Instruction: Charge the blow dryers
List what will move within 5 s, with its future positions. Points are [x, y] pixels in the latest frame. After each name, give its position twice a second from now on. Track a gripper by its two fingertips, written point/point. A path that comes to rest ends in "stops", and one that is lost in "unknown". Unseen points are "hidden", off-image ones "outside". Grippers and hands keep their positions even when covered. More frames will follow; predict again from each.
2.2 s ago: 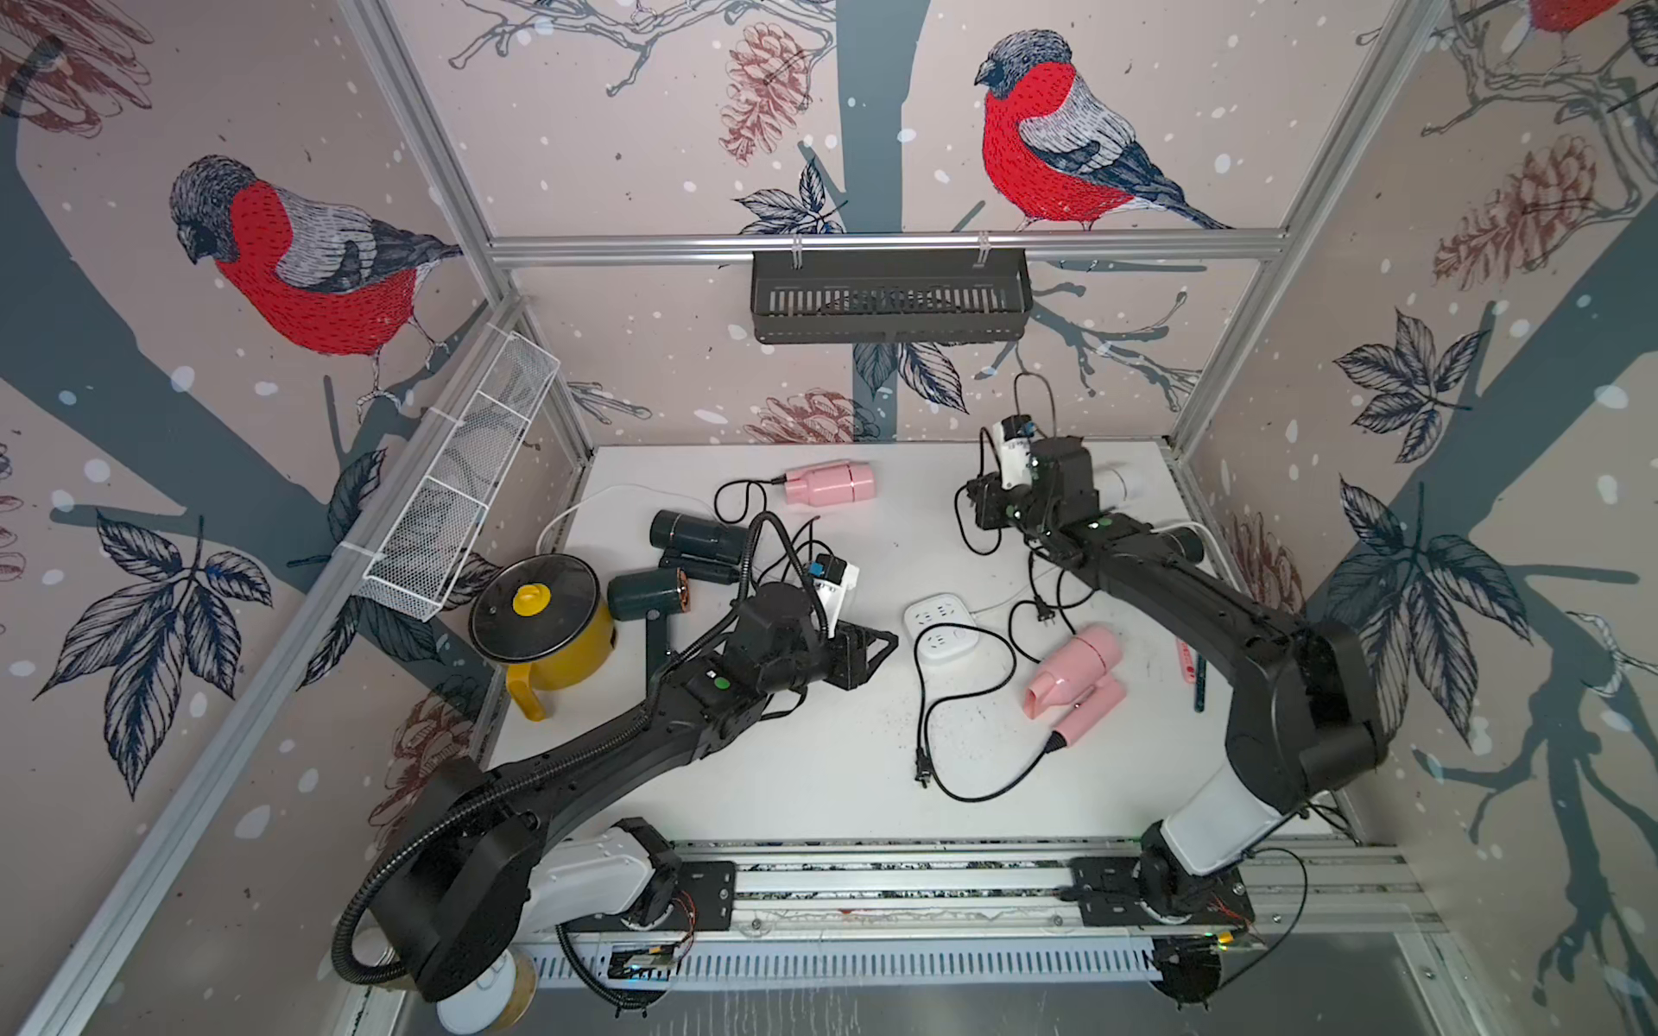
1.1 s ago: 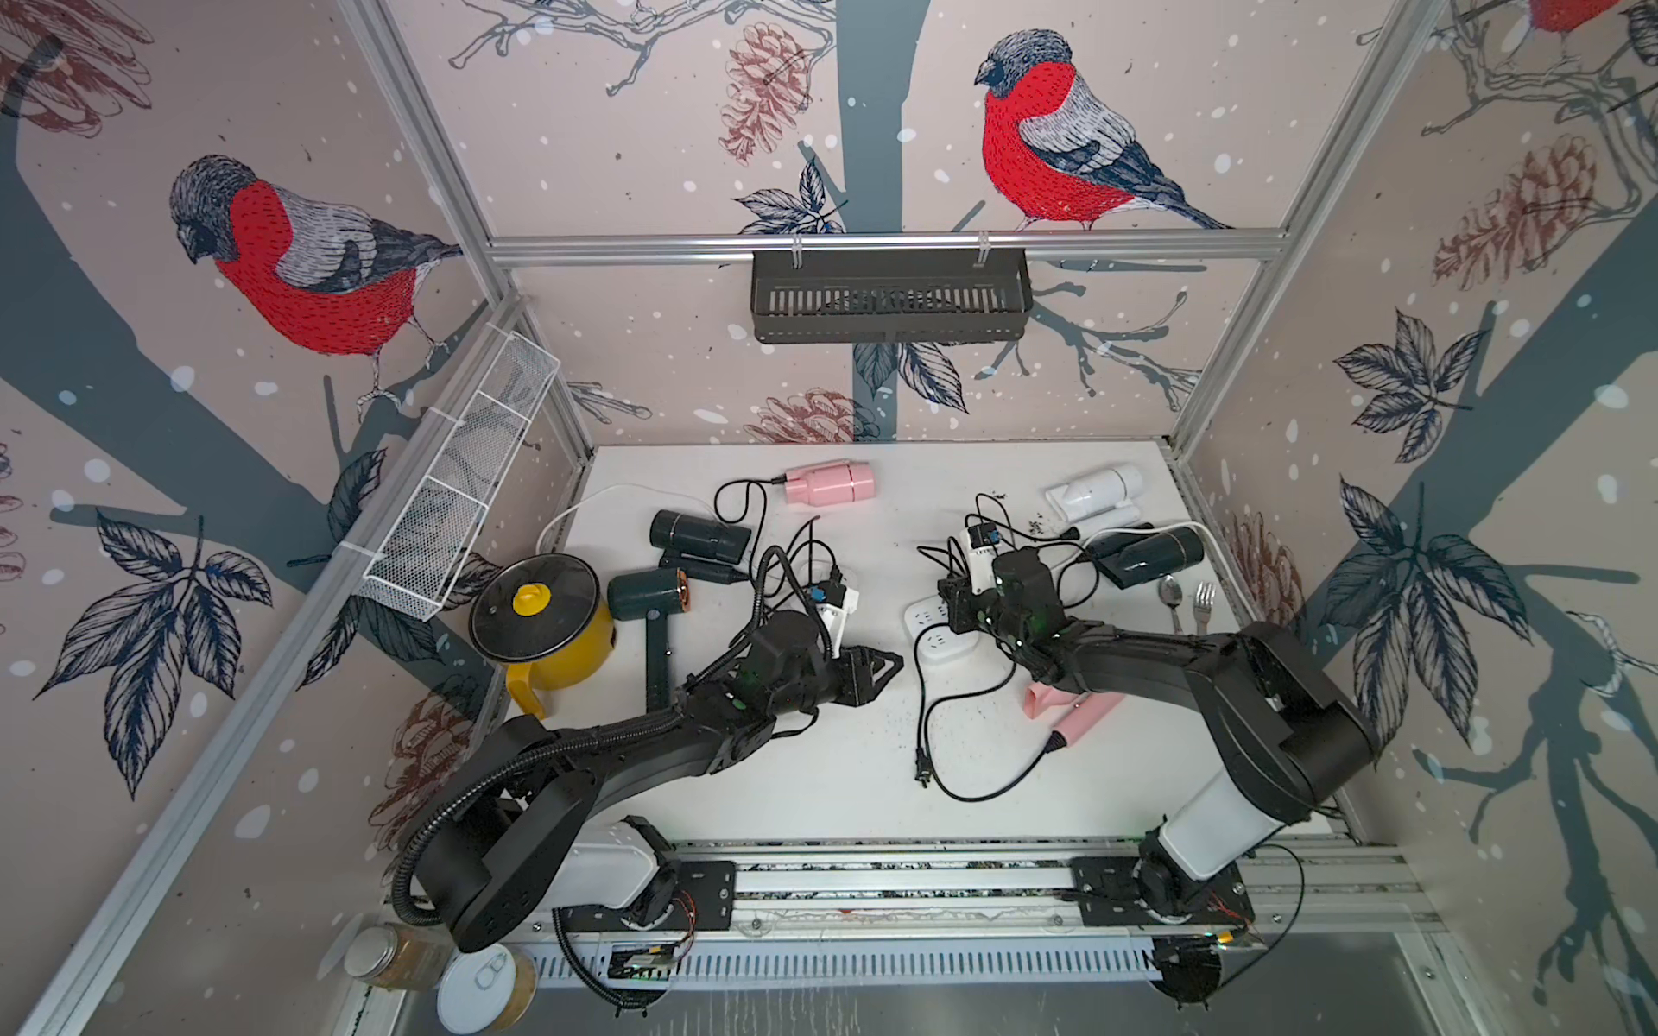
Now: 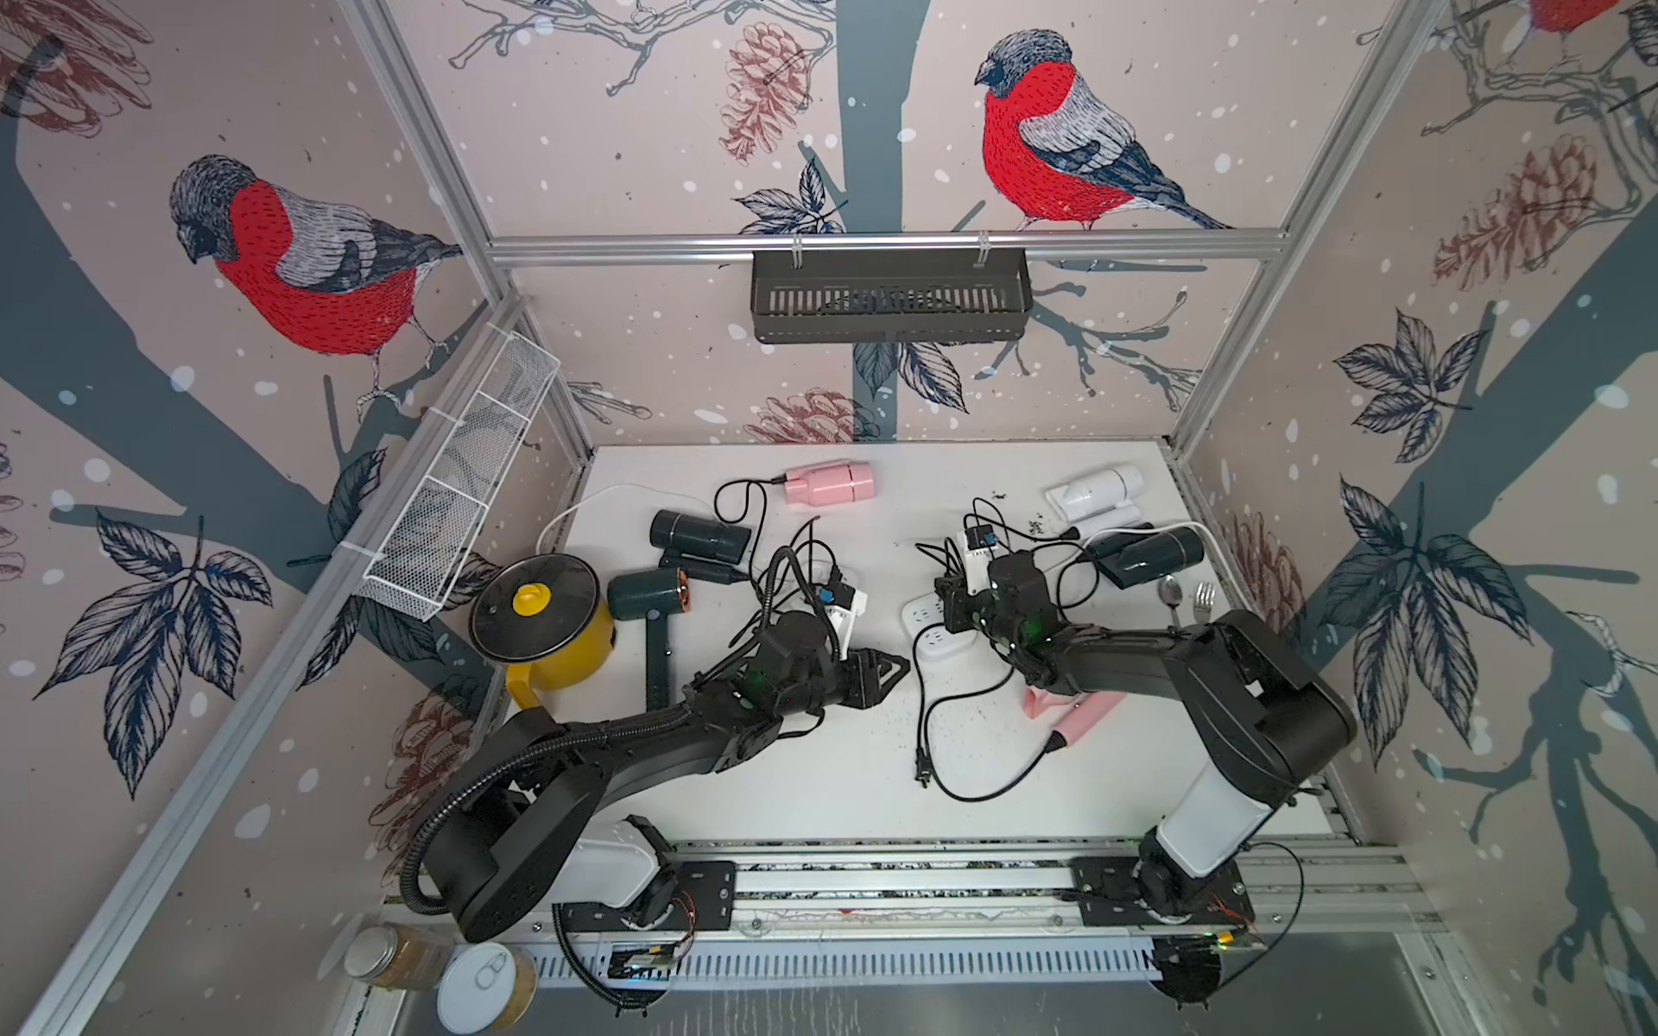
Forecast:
black plug: [951, 609] [940, 613] [933, 616] [933, 616] [933, 616] [927, 629] [927, 637] [930, 635] [938, 629] [938, 629] [946, 640]
robot's right gripper: [936, 582]/[943, 581] [922, 585]/[928, 583] [912, 595]/[919, 593] [919, 590]/[926, 588] [917, 589]/[924, 587] [918, 601]/[925, 600] [920, 605]/[929, 603] [911, 604]/[934, 598] [917, 608]/[934, 604] [922, 608]/[931, 606] [933, 621]/[940, 618]

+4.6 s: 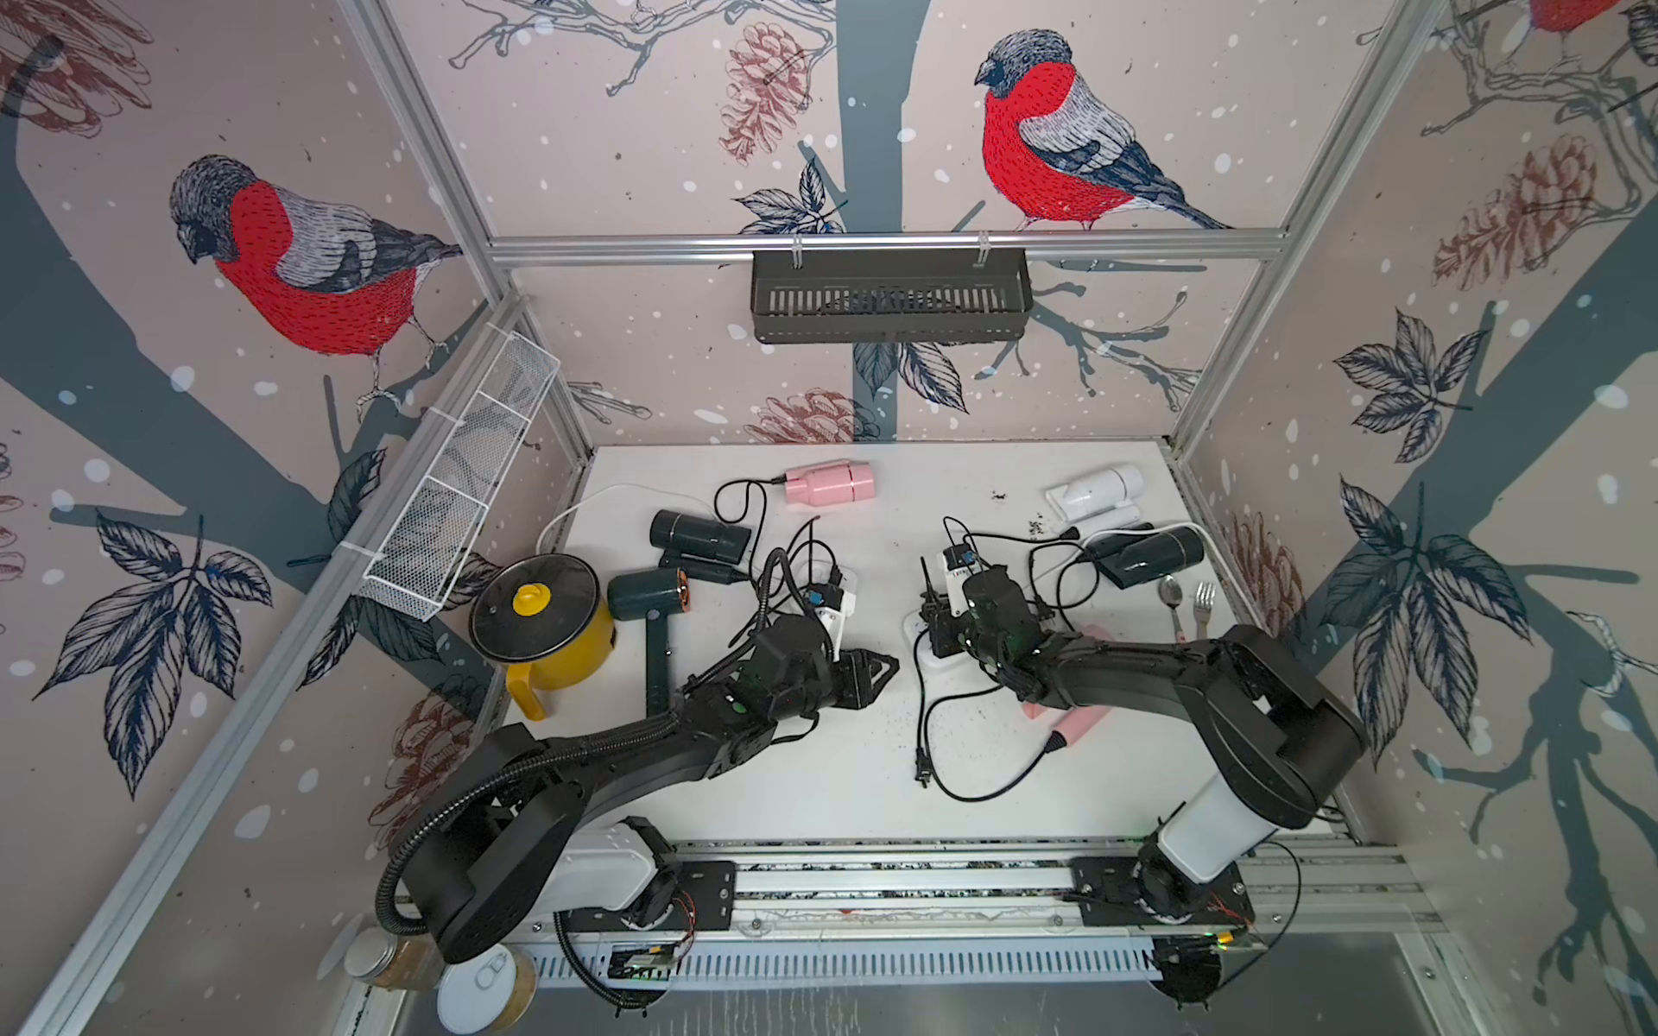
robot's left gripper: [883, 665]/[898, 665] [883, 666]/[899, 667] [894, 677]/[907, 676] [910, 669]/[923, 665] [921, 651]/[933, 646] [902, 628]/[915, 623] [909, 625]/[922, 621] [910, 621]/[923, 617] [904, 656]/[916, 654] stops
robot's right gripper: [924, 609]/[931, 608] [936, 623]/[944, 620] [942, 626]/[949, 624] [944, 627]/[951, 624] [943, 620]/[950, 619] [937, 611]/[955, 608] [933, 623]/[961, 615] [966, 649]/[1000, 639] [968, 584]/[987, 583] [944, 600]/[964, 599] [932, 601]/[952, 600]

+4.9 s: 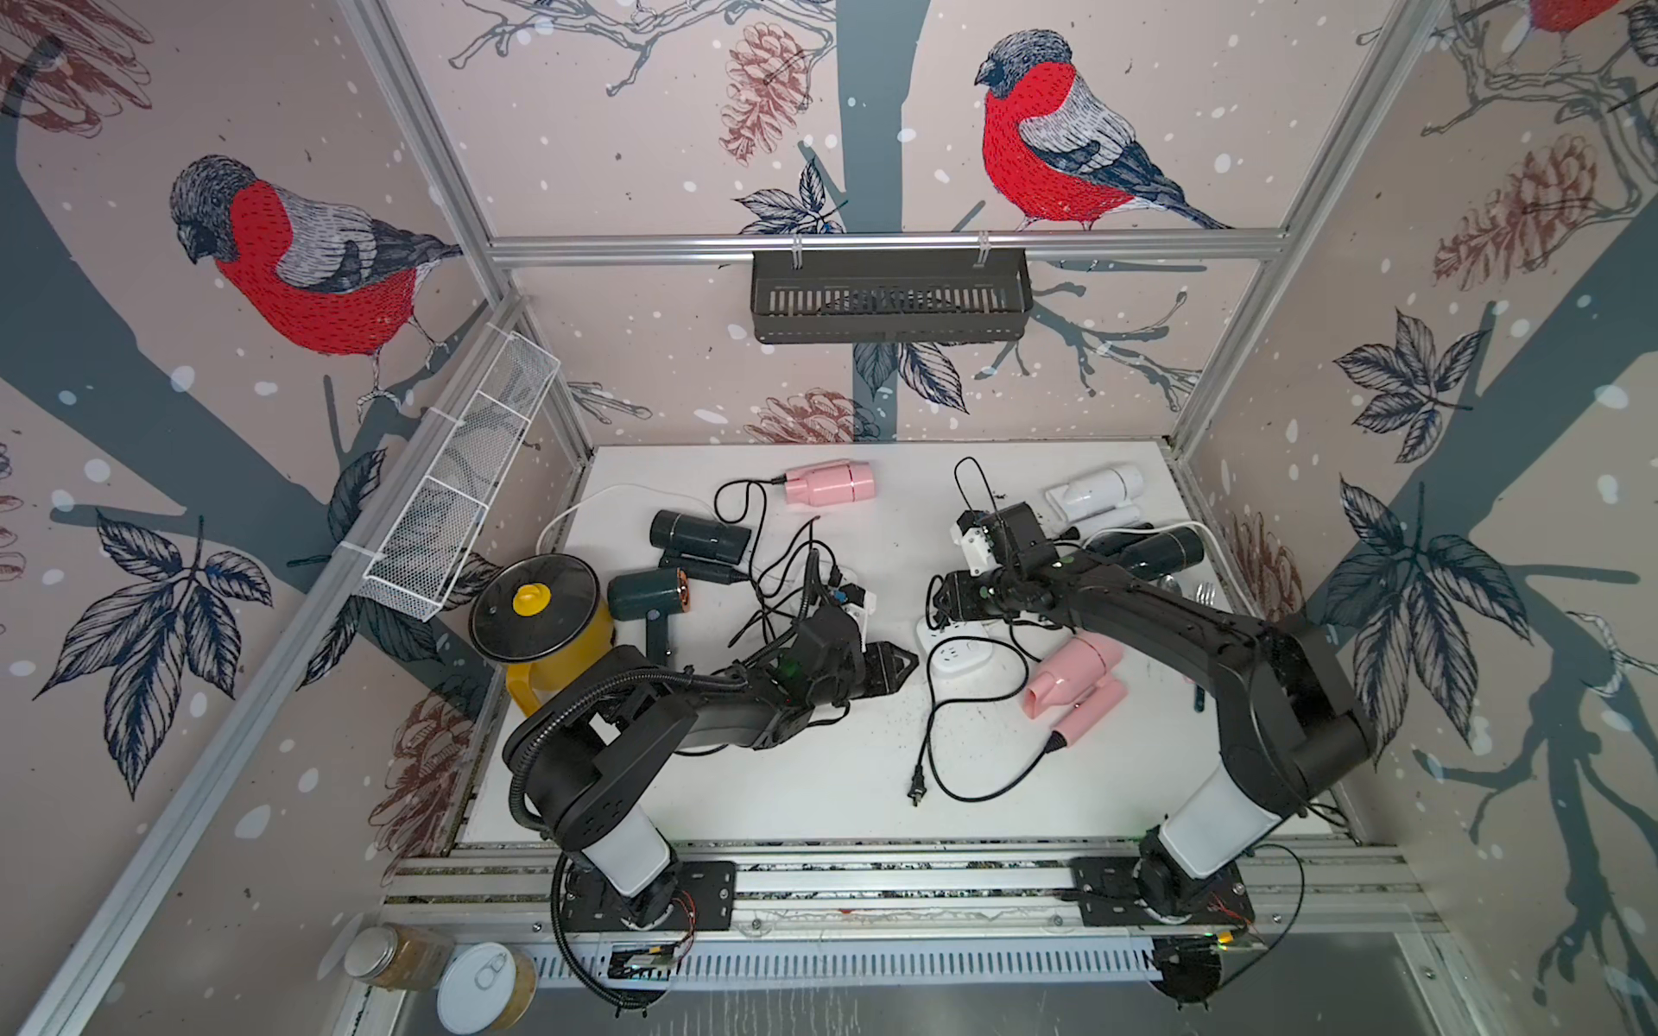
white power strip: [961, 642] [960, 647] [959, 651] [958, 658] [953, 653] [940, 629] [940, 629] [938, 626] [933, 617] stops
robot's left gripper: [905, 664]/[918, 662] [906, 669]/[919, 667] [909, 669]/[921, 666] [911, 671]/[924, 668] [918, 677]/[931, 673] [920, 666]/[933, 662] [909, 663]/[922, 659] [901, 660]/[919, 656] [872, 656]/[911, 645] [851, 656]/[893, 644] [847, 664]/[889, 652]
robot's right gripper: [933, 602]/[954, 600] [929, 600]/[944, 599] [934, 617]/[941, 615] [945, 623]/[952, 621] [946, 622]/[954, 620] [935, 596]/[943, 596] [933, 593]/[941, 592] [930, 600]/[937, 599] [919, 590]/[926, 589] stops

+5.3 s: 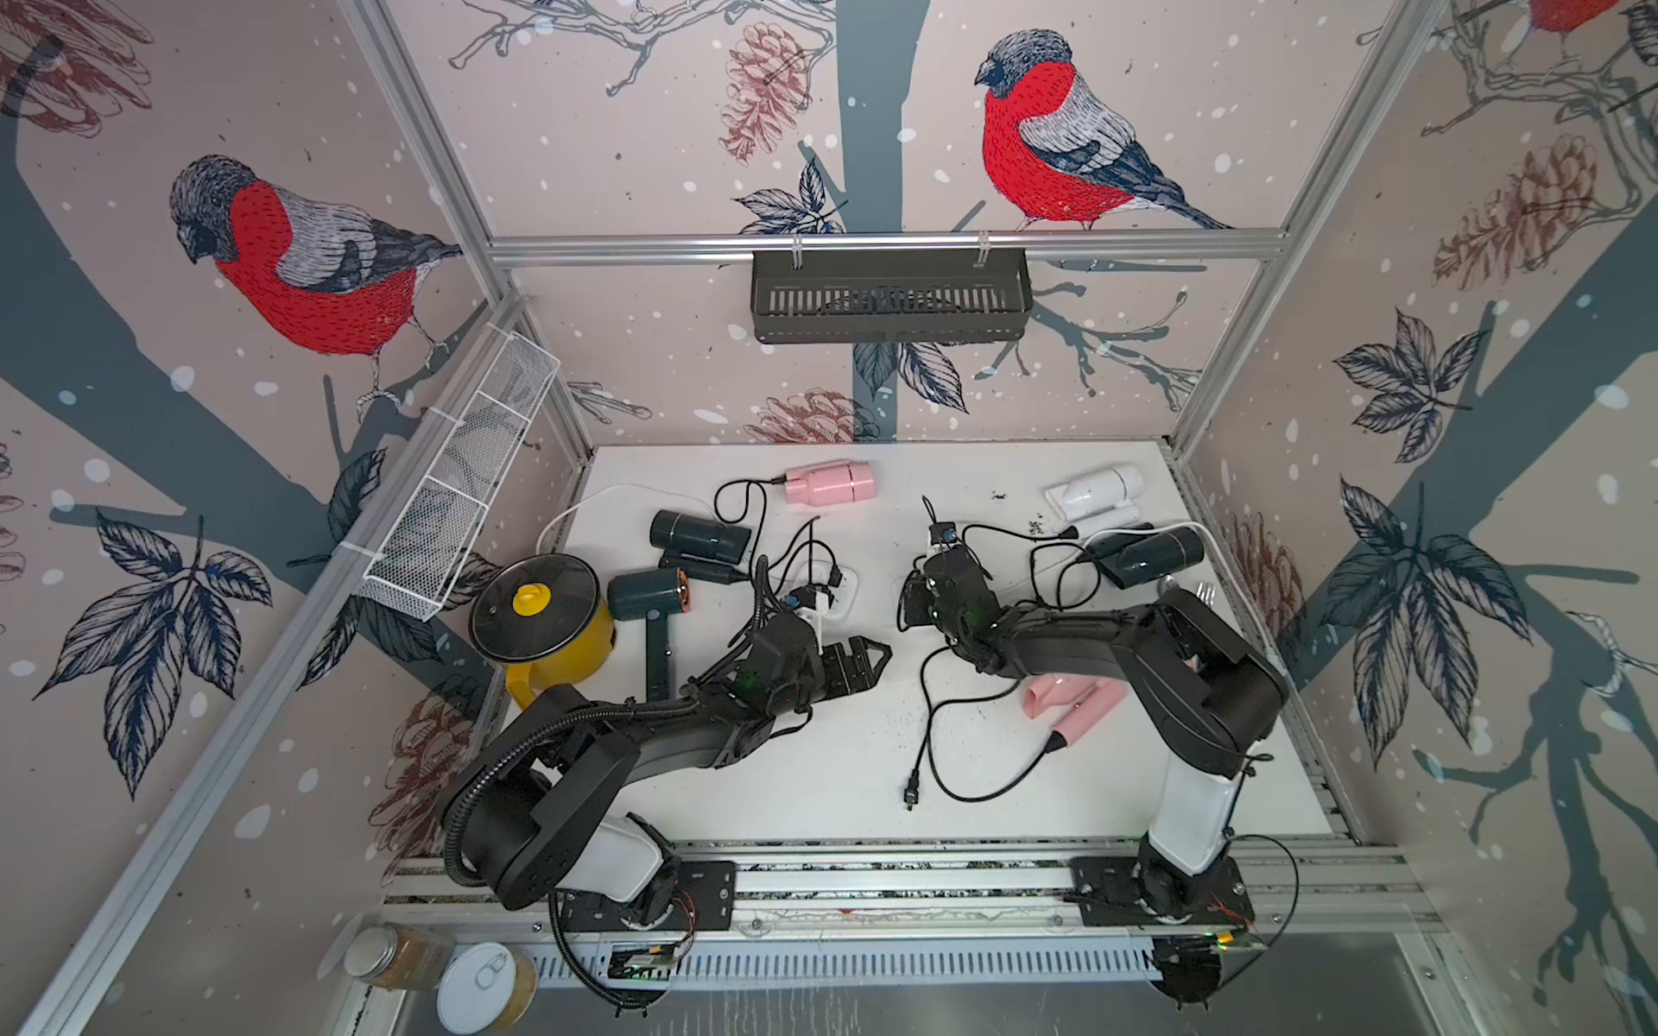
robot's left gripper: [848, 664]/[889, 652] [851, 654]/[892, 643] [857, 651]/[893, 644] [879, 646]/[909, 641] [890, 629]/[914, 624] [894, 629]/[916, 623] [882, 618]/[903, 612] [884, 627]/[905, 622] [899, 644]/[921, 639] [904, 605]/[906, 604] [898, 597]/[900, 596]
robot's right gripper: [909, 585]/[917, 585] [906, 594]/[925, 592] [961, 591]/[980, 590] [973, 600]/[988, 601] [983, 574]/[1005, 575] [976, 570]/[992, 568] [970, 516]/[974, 515] [988, 500]/[991, 499] [993, 495]/[997, 494] [997, 521]/[1000, 521] [1002, 530]/[1006, 530]

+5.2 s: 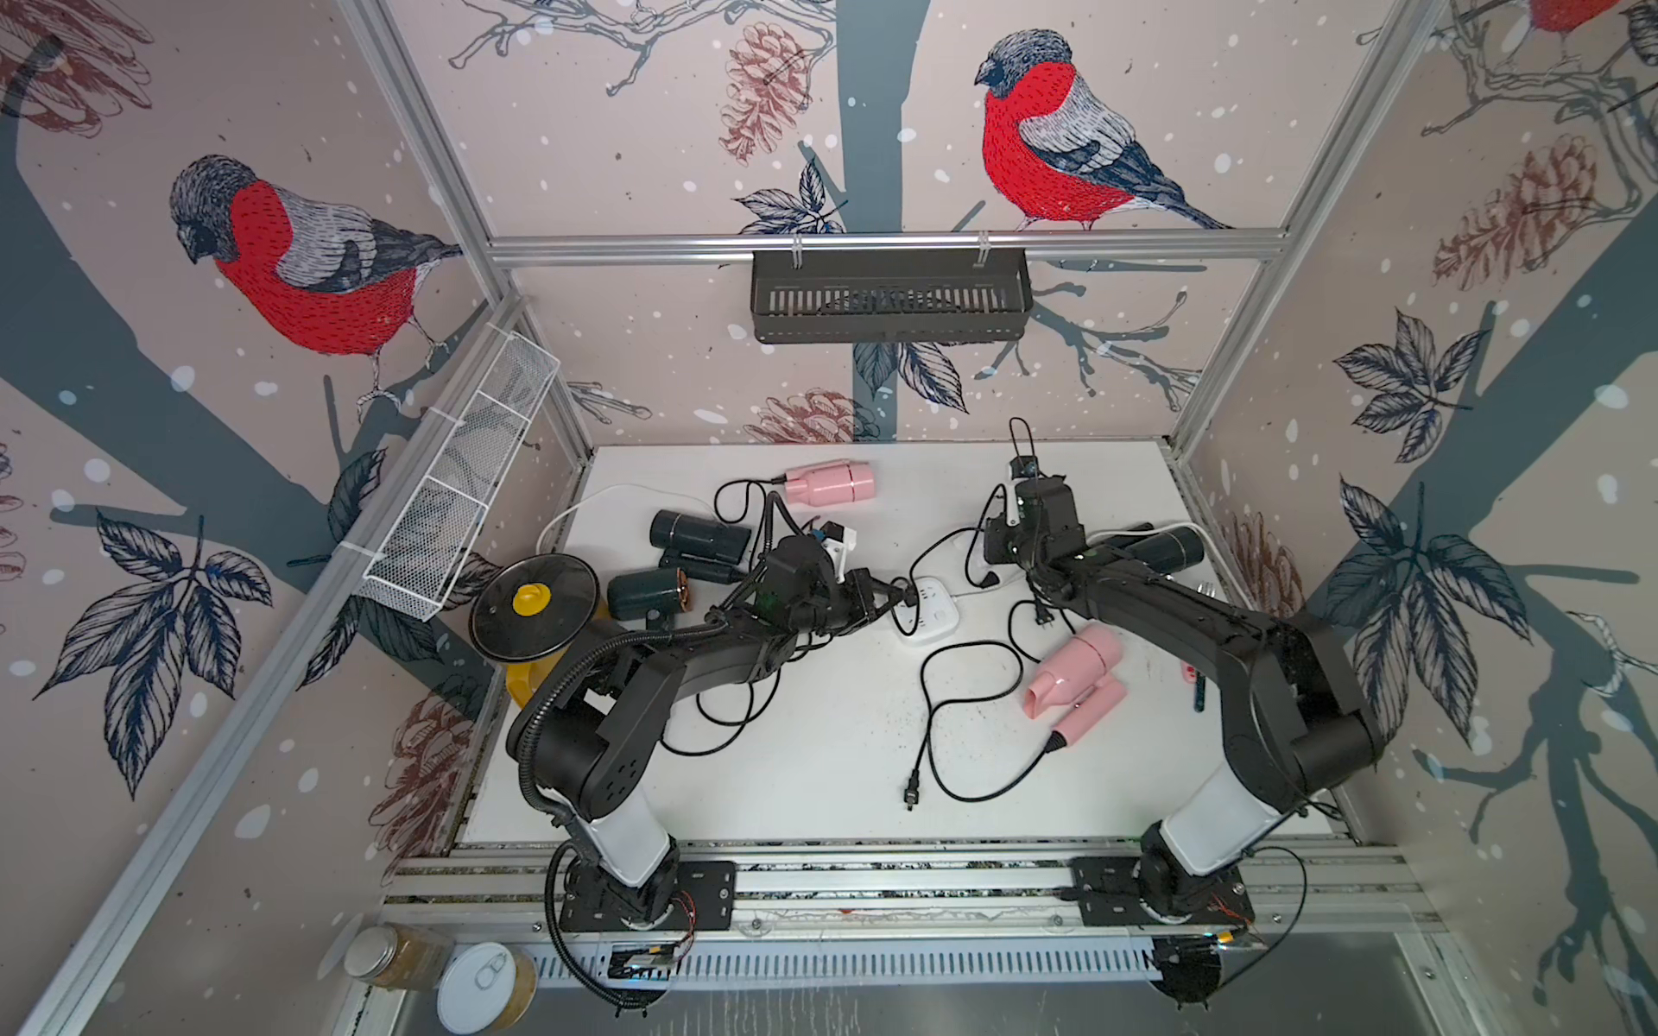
black plug: [1044, 611] [1044, 611] [1044, 611] [1044, 611] [1044, 611] [1044, 611] [1042, 603] [1012, 584] [972, 590] stops
robot's left gripper: [901, 595]/[903, 594] [892, 586]/[894, 583] [885, 582]/[888, 579] [883, 587]/[889, 582] [866, 594]/[886, 584] [845, 635]/[889, 630] [856, 643]/[896, 639] [884, 636]/[913, 634] [933, 615]/[954, 615] [957, 601]/[970, 606] [971, 604]/[973, 610]
robot's right gripper: [997, 522]/[1000, 522] [1014, 500]/[1017, 500] [979, 464]/[984, 465] [952, 494]/[980, 496] [1011, 551]/[1033, 556] [1027, 582]/[1047, 585] [1037, 585]/[1042, 585] [1016, 548]/[1019, 549] [968, 550]/[970, 550] stops

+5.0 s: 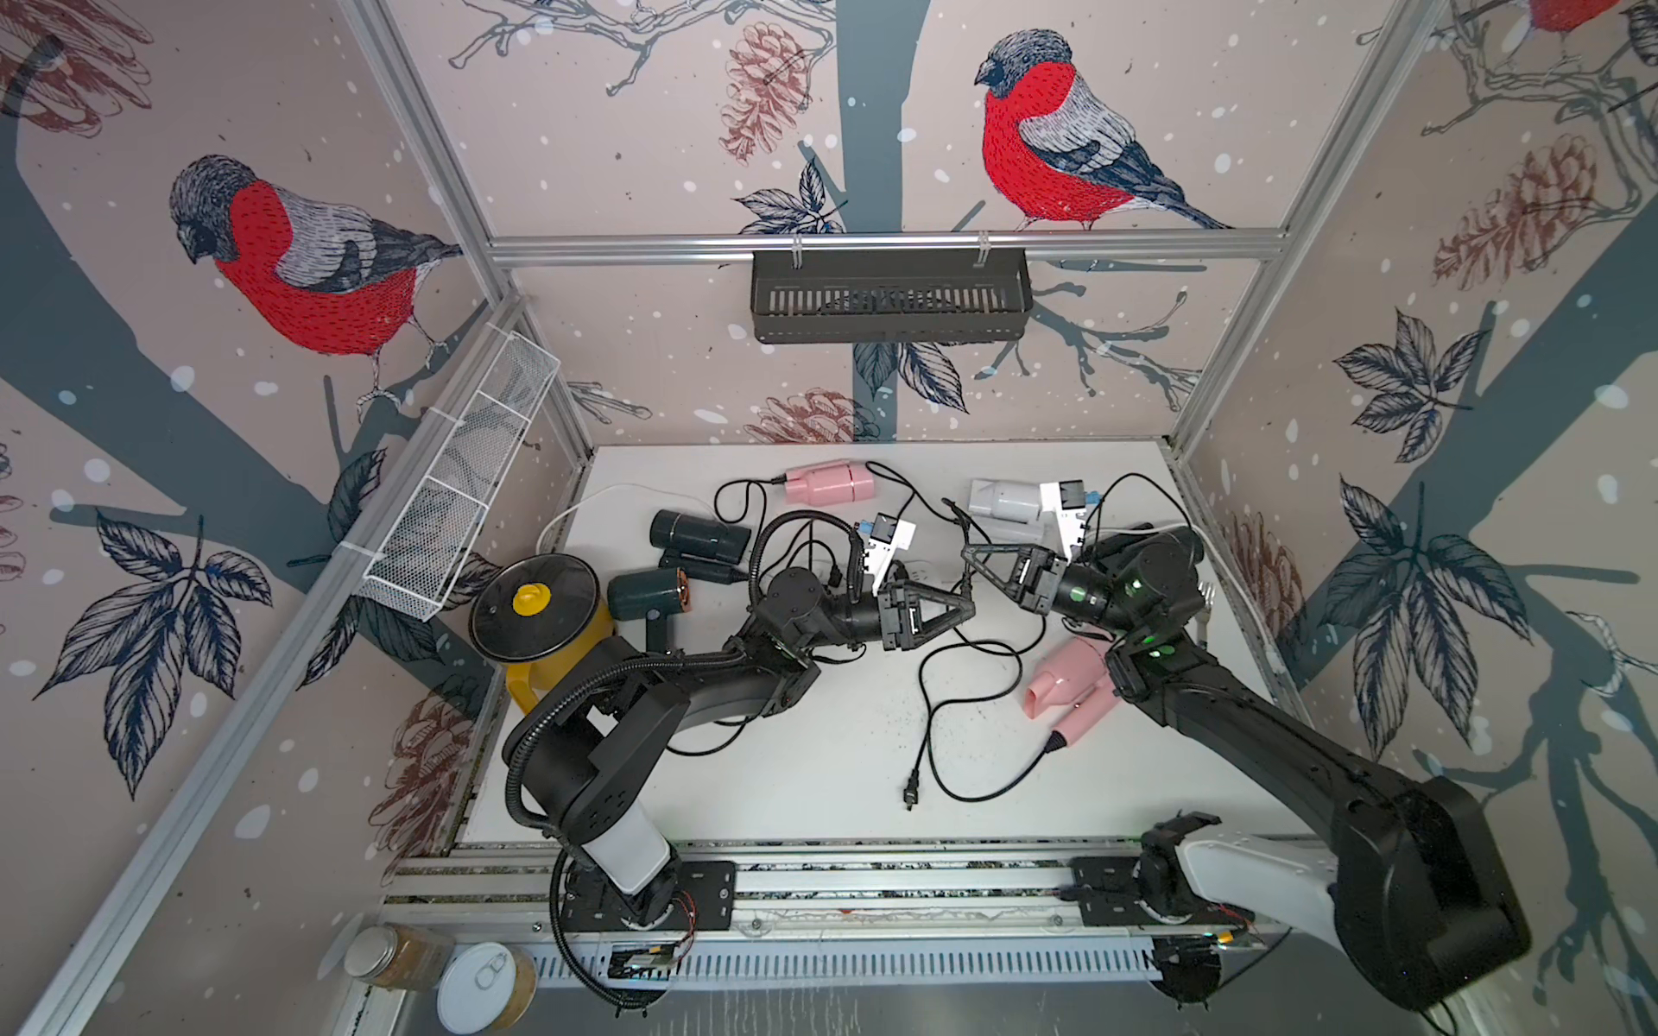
black plug: [964, 585] [964, 585] [964, 583] [949, 606] [943, 622] [948, 612] [954, 597] [943, 583] [928, 575] stops
robot's left gripper: [971, 604]/[973, 610] [975, 602]/[975, 606] [970, 599]/[974, 603] [939, 618]/[950, 626] [932, 629]/[944, 638] [932, 635]/[945, 644] [921, 621]/[950, 637] [869, 625]/[915, 625] [869, 638]/[909, 635] stops
robot's right gripper: [964, 550]/[964, 550] [965, 551]/[965, 550] [974, 547]/[973, 545] [968, 593]/[981, 595] [938, 622]/[950, 623] [928, 624]/[936, 626] [944, 597]/[949, 598] [933, 568]/[940, 567] [916, 558]/[922, 556] stops

